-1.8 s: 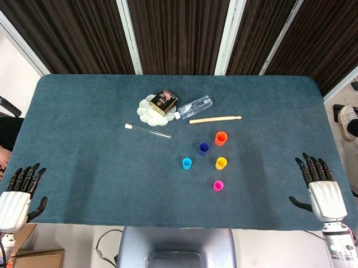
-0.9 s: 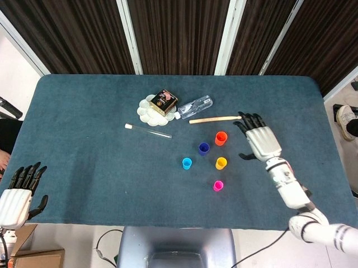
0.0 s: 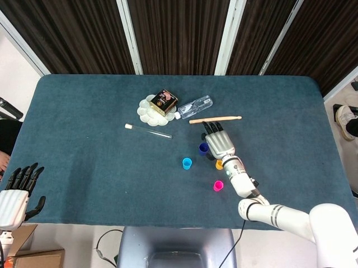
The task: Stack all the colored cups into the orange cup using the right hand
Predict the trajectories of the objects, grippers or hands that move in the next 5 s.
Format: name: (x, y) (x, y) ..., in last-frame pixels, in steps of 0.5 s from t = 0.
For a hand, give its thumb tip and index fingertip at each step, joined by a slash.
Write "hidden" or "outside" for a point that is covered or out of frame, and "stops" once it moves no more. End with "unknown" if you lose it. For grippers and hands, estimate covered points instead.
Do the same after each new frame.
dark blue cup: (204, 149) (204, 148) (215, 139) (222, 135) stops
yellow cup: (221, 163) (221, 163) (221, 163) (221, 163) (221, 163) (221, 163) (221, 162) (222, 136) (223, 131) (222, 136) (222, 137)
right robot hand: (206, 155)/(202, 137) (204, 154)/(201, 140) (215, 144)/(214, 131) (222, 141)/(220, 122) (222, 152)/(215, 127) (223, 168)/(214, 149) (222, 167)/(217, 154) (223, 142)/(221, 129) (223, 136)/(223, 123) (223, 141)/(219, 120) (204, 161)/(196, 140)

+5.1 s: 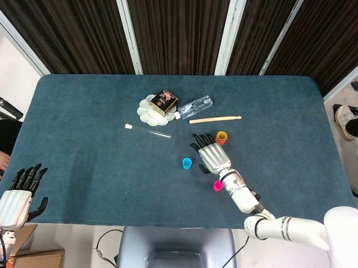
light blue cup: (187, 164) (187, 164) (189, 153) (206, 134) (220, 133) (222, 135) hidden (222, 136) stops
pink cup: (218, 186) hidden (218, 186) (218, 186) (218, 186) (218, 186) (218, 186) (218, 186) (218, 186) (218, 183) (218, 163)
right robot hand: (200, 165)/(190, 145) (190, 168)/(183, 155) (190, 158)/(187, 145) (206, 140)/(206, 127) (219, 139)/(219, 126) (220, 144)/(218, 128) (212, 164)/(204, 140) (215, 194)/(204, 178) (218, 191)/(212, 179) (219, 187)/(214, 176) (218, 168)/(215, 157)

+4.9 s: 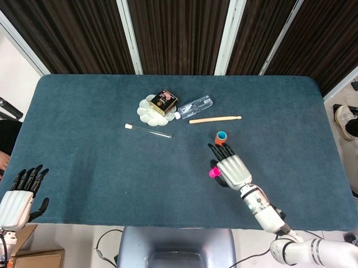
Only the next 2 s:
pink cup: (215, 172) (229, 129) (224, 132) (222, 136) (222, 136)
right robot hand: (216, 177)/(212, 166) (229, 134)/(229, 122) (225, 137)/(224, 125) (222, 141)/(219, 119) (244, 162)/(239, 132)

